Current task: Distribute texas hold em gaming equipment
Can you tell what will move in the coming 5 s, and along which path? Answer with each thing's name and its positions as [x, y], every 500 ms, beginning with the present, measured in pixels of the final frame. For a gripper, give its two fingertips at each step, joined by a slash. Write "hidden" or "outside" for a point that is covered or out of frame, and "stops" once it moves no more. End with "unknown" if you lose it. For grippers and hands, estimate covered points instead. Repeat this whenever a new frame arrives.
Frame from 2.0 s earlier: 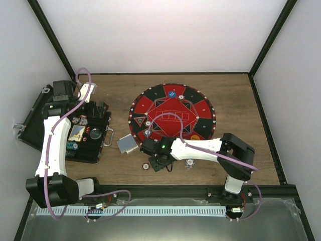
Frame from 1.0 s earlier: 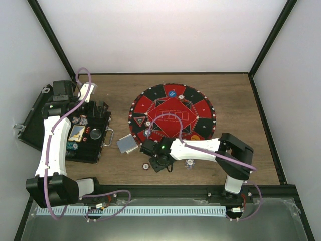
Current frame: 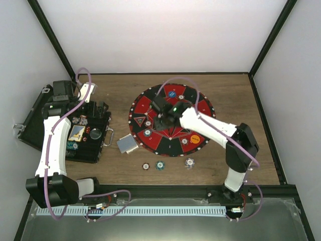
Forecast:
robot's right gripper: [158, 124]/[166, 122] [171, 100]/[177, 100] [171, 103]/[177, 103] [168, 102]/[177, 102] [164, 107]/[176, 106] [152, 167]/[166, 160] [154, 173]/[166, 166] [155, 168]/[165, 163] [155, 167]/[162, 163] [155, 166]/[163, 162] [157, 164]/[163, 160]

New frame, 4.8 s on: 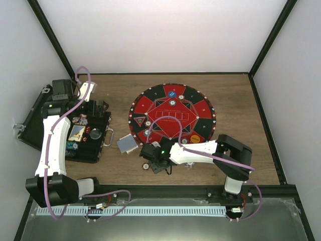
robot's right gripper: [156, 166]/[162, 162] [158, 144]/[166, 142] [189, 127]/[197, 127] [188, 131]/[195, 131] [186, 129]/[196, 130] [179, 137]/[193, 137] [182, 159]/[197, 159] [184, 161]/[195, 160] [186, 162]/[194, 161] [186, 161]/[194, 160] [170, 139]/[178, 138]

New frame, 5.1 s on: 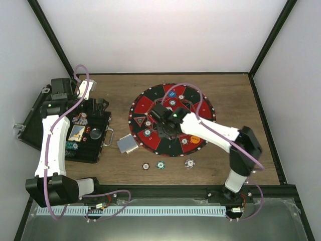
robot's right gripper: [163, 132]/[171, 130] [148, 112]/[155, 111] [145, 116]/[152, 114] [143, 112]/[153, 109] [157, 117]/[171, 114] [182, 156]/[198, 154] [183, 161]/[195, 161] [183, 164]/[194, 163] [185, 165]/[193, 164] [186, 163]/[194, 163] [180, 141]/[188, 141]

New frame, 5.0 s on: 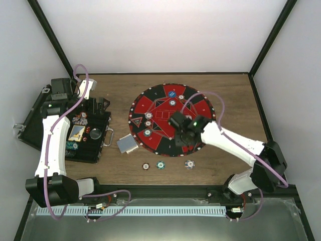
robot's right gripper: [180, 140]/[188, 140] [183, 96]/[190, 96] [188, 101]/[194, 101] [186, 100]/[193, 101] [186, 102]/[197, 103] [179, 138]/[192, 138] [185, 164]/[200, 164] [184, 164]/[196, 164] [186, 165]/[194, 165] [185, 160]/[192, 160] [190, 128]/[198, 129]

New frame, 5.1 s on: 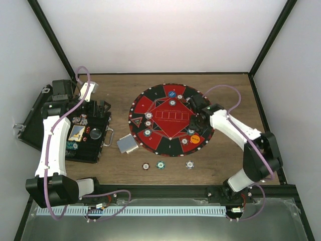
robot's left gripper: [94, 102]/[110, 107] [96, 107]/[111, 115] [102, 122]/[114, 133] [115, 135]/[123, 148] [120, 137]/[126, 153] [119, 137]/[126, 153] [119, 137]/[126, 153] [119, 139]/[125, 155] [119, 141]/[125, 156] [120, 142]/[125, 155] [121, 143]/[125, 155]
robot's right gripper: [194, 126]/[202, 127] [197, 127]/[204, 129] [194, 123]/[205, 126] [187, 111]/[204, 115] [172, 138]/[188, 139] [170, 139]/[186, 140] [169, 140]/[185, 141] stops

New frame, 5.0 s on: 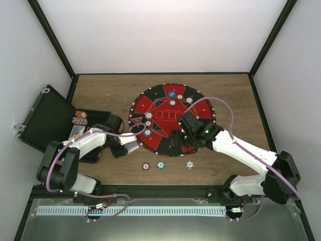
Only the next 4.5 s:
blue-backed card deck: [127, 144] [127, 143] [126, 142] [130, 140] [133, 139] stops
robot's left gripper: [121, 143]/[125, 155] [121, 144]/[125, 154] [119, 143]/[123, 154] [125, 138]/[128, 149] [128, 139]/[131, 150] [129, 139]/[131, 150] [128, 133]/[133, 152] [133, 133]/[136, 152] [133, 136]/[135, 152] [133, 137]/[135, 151]
robot's right gripper: [169, 139]/[183, 140] [168, 141]/[181, 141] [164, 140]/[177, 141] [146, 138]/[156, 140] [140, 137]/[147, 141] [135, 138]/[140, 141] [133, 141]/[135, 141] [134, 142]/[135, 143] [131, 142]/[132, 143] [130, 142]/[131, 143]

